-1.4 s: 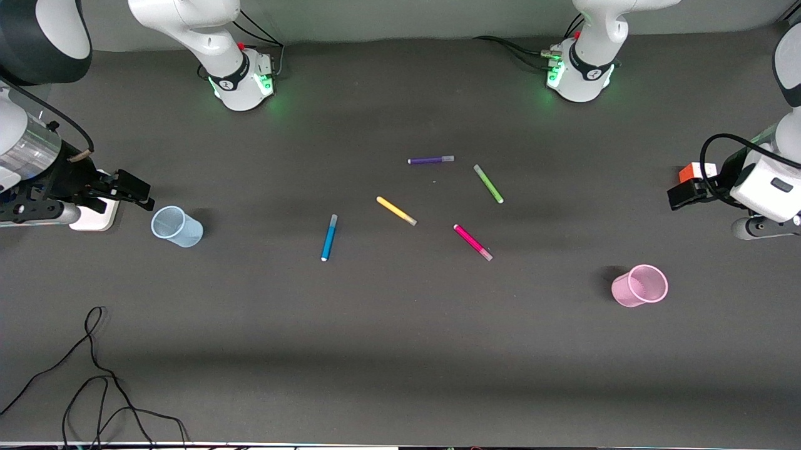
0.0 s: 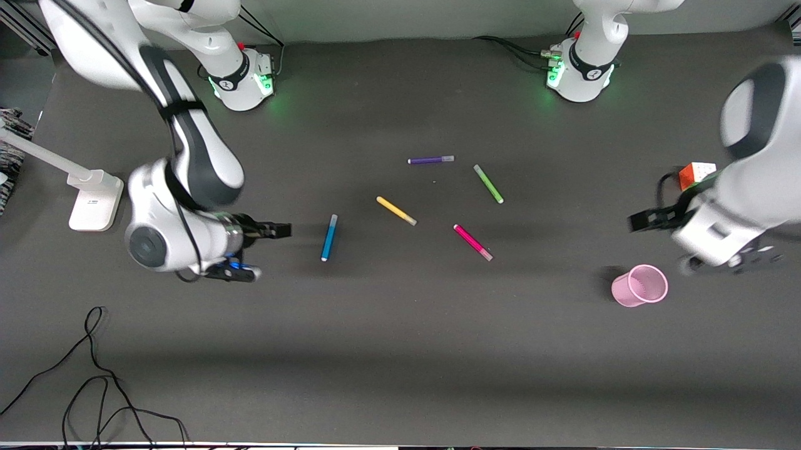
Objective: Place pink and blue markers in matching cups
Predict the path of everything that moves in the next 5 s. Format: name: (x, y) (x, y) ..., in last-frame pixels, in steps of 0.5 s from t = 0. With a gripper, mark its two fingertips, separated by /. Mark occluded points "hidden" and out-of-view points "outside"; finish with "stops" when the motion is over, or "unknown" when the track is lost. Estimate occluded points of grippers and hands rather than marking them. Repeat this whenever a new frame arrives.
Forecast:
blue marker: (329, 238) (329, 238) (329, 238) (328, 238) (320, 238) (298, 240) (254, 242) (207, 236) (161, 231) (162, 228) (168, 225)
pink marker: (472, 241) (472, 241) (472, 241) (472, 241) (472, 241) (472, 242) (492, 248) (552, 257) (611, 267) (624, 267) (632, 267)
robot's left gripper: (632, 230)/(682, 223) (510, 257)/(542, 236) (464, 259)/(486, 234) (459, 252)/(478, 230) (457, 244)/(470, 229) (462, 238)/(466, 234) (475, 245)/(480, 240) (535, 256)/(540, 251) (606, 265)/(611, 261) (628, 260)/(632, 255) (633, 261)/(637, 257)
robot's right gripper: (257, 225)/(289, 227) (299, 231)/(327, 240) (312, 236)/(338, 246) (316, 241)/(333, 248) (322, 245)/(327, 247) (296, 246)/(301, 248) (234, 252)/(241, 253) (144, 243)/(151, 242) (143, 238)/(150, 236) (157, 233)/(164, 231) (151, 232)/(176, 227)

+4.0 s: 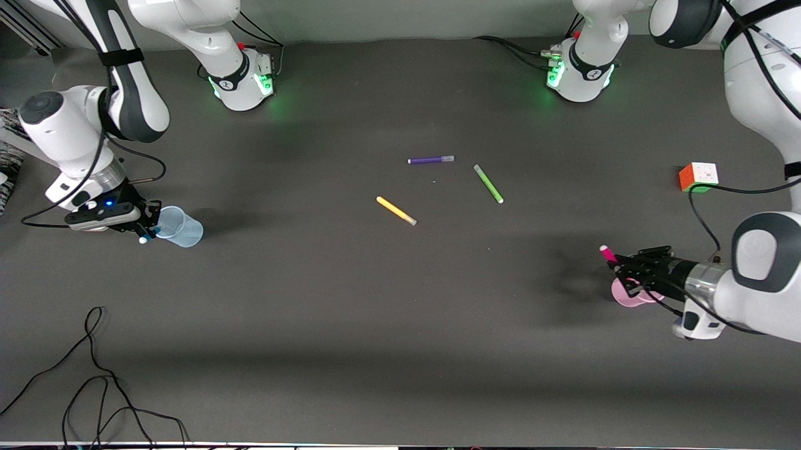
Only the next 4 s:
blue marker: (156, 230) (163, 227) (169, 225) stops
pink marker: (617, 267) (625, 267) (633, 267) (639, 266) (636, 274) (639, 282) stops
robot's left gripper: (610, 264)/(615, 260) (629, 260)/(634, 256) (633, 262)/(637, 257) (633, 262)/(637, 258) (633, 266)/(638, 260) (636, 276)/(655, 257) (664, 269)/(706, 259) (684, 205)/(735, 195) (685, 191)/(736, 182)
robot's right gripper: (145, 237)/(152, 236) (158, 232)/(165, 231) (149, 232)/(177, 226) (129, 227)/(169, 215) (104, 201)/(150, 194) (84, 197)/(131, 192) (91, 203)/(138, 198) (96, 205)/(142, 200) (98, 206)/(144, 202)

